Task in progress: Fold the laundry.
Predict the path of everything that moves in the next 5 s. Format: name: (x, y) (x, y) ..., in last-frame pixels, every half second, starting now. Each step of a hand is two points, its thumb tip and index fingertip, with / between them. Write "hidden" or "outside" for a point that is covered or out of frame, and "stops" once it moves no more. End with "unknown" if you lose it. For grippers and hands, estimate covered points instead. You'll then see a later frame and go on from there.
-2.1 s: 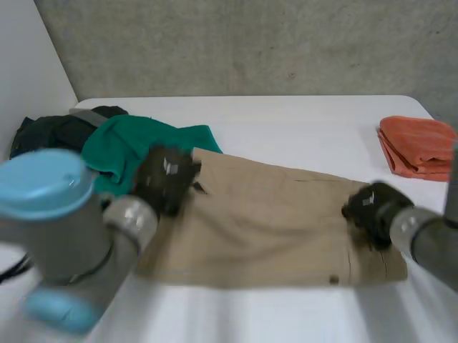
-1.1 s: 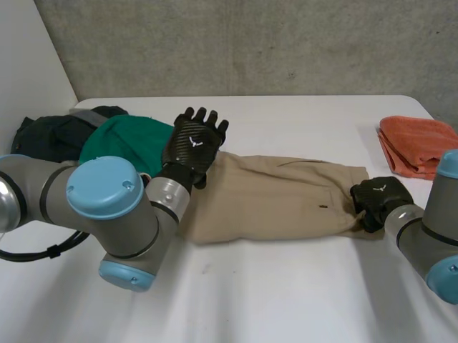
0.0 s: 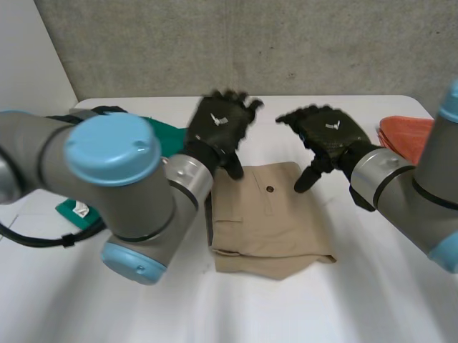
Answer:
tan shorts: (267, 220) (267, 220) (267, 220) (259, 212) (303, 132) (375, 108) (429, 142) stops
left robot hand: (238, 177)/(259, 103) (232, 239)/(250, 174) (263, 195)/(321, 117) (265, 204)/(330, 124) (265, 191)/(331, 108) (267, 184)/(332, 98) (259, 174)/(316, 90) (172, 152)/(198, 91) (137, 101)/(150, 47) (148, 85)/(161, 35) (154, 114)/(165, 80)
right robot hand: (298, 189)/(278, 120) (313, 239)/(293, 184) (313, 262)/(286, 192) (289, 233)/(273, 174) (335, 137)/(326, 90) outside outside (347, 165)/(323, 104) (350, 180)/(325, 117) (353, 193)/(329, 130) (355, 200)/(331, 137)

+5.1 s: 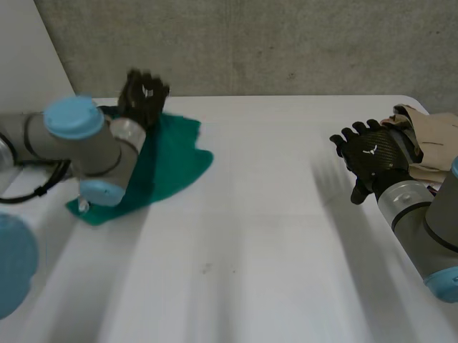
green towel: (140, 165) (197, 152) (240, 217) (241, 208) (242, 192) (240, 183) (234, 203) (240, 199) (245, 175) (253, 88) (254, 89)
left robot hand: (155, 119)/(166, 89) (180, 138)/(191, 91) (201, 216)/(223, 154) (194, 165)/(217, 122) (191, 162)/(202, 133) (155, 198)/(165, 161) (172, 205)/(201, 139) (228, 210)/(259, 173) (233, 194)/(252, 169) outside outside
right robot hand: (356, 201)/(332, 138) (360, 201)/(337, 138) (344, 219)/(323, 157) (311, 215)/(295, 167) (307, 175)/(296, 146) (313, 188)/(298, 161) (336, 222)/(305, 160) (349, 220)/(317, 159) (348, 187)/(314, 129) outside outside

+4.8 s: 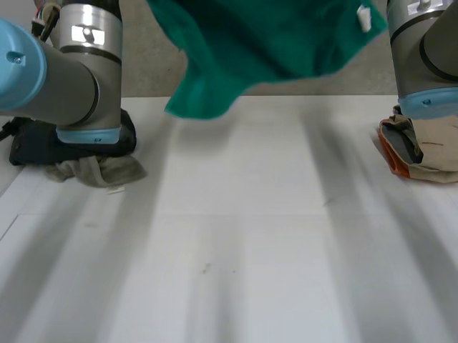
green towel: (258, 36) (248, 170) (246, 174) (244, 178) (244, 169) (239, 174) (240, 178) (249, 171) (256, 169) (257, 168) (252, 173)
left robot hand: outside (152, 209)/(165, 172) (140, 212)/(154, 171) (128, 215)/(143, 169) (120, 191)/(130, 160) (106, 162)/(116, 138) (106, 161)/(116, 134) (118, 177)/(126, 149) (115, 168)/(124, 140) (112, 149)/(120, 122) (103, 172)/(113, 145)
right robot hand: outside (334, 198)/(318, 174) (335, 207)/(319, 182) (337, 217)/(320, 191) (343, 206)/(326, 179) (364, 178)/(343, 153) (370, 177)/(351, 145) (359, 198)/(347, 152) (371, 223)/(354, 174) (372, 224)/(354, 183) (386, 214)/(367, 180)

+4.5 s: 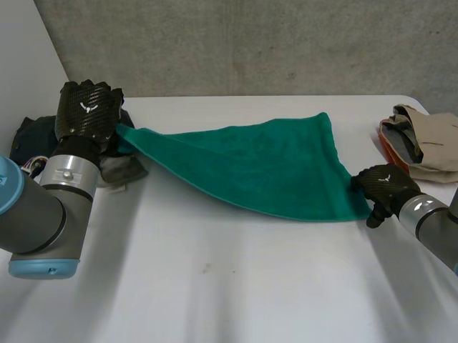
green towel: (258, 167) (252, 173) (246, 178) (250, 195) (257, 204) (264, 204) (307, 212) (282, 214) (258, 216) stops
left robot hand: (112, 147)/(120, 120) (103, 170)/(113, 143) (94, 194)/(106, 166) (111, 183)/(126, 156) (131, 161)/(146, 120) (130, 178)/(145, 113) (123, 183)/(139, 115) (119, 187)/(134, 116) (184, 193)/(209, 120) (206, 197)/(220, 147) (231, 214)/(251, 158)
right robot hand: (371, 224)/(353, 184) (385, 214)/(366, 181) (399, 204)/(380, 177) (395, 192)/(376, 169) (386, 177)/(367, 137) (396, 227)/(372, 169) outside (203, 239)/(187, 219) (280, 246)/(254, 196) (322, 242)/(300, 202) (328, 244)/(307, 212)

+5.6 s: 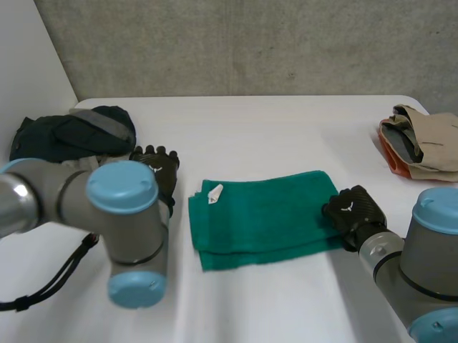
green towel: (265, 219) (245, 218) (242, 230) (242, 230) (242, 225) (240, 201) (278, 144) (389, 71) (421, 107) (441, 129) (441, 129)
left robot hand: (170, 214)/(175, 153) (159, 215)/(167, 142) (208, 203)/(217, 125) (216, 250)/(226, 183) (240, 186)/(290, 105) (244, 188)/(303, 110) (249, 181)/(315, 98) (255, 153)/(317, 54) (256, 141)/(311, 39) (223, 118)/(266, 27) (140, 78)/(160, 19)
right robot hand: (343, 242)/(324, 211) (210, 264)/(195, 244) (277, 212)/(253, 139) (281, 254)/(255, 199) (272, 268)/(237, 210) (260, 227)/(236, 185) (294, 155)/(281, 122) outside outside outside outside

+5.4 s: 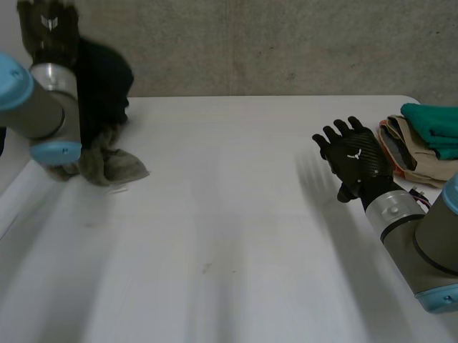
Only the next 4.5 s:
dark navy shorts: (77, 93) (178, 165) (218, 194) (218, 190) (219, 160) (239, 167) (229, 73) (233, 108) (241, 163) (241, 164)
left robot hand: (74, 46)/(75, 13) (208, 147)/(230, 81) (138, 142)/(145, 65) (90, 200)/(101, 160) (85, 130)/(94, 107) (113, 121)/(126, 98) outside (151, 212)/(165, 174) (155, 210)/(168, 171) (161, 207)/(174, 166)
right robot hand: (342, 198)/(315, 137) (370, 185)/(351, 121) (328, 183)/(308, 120) (244, 163)/(227, 117) (251, 97)/(236, 65) (318, 109)/(301, 84) outside (326, 214)/(308, 184) (328, 210)/(311, 179) (332, 205)/(316, 169)

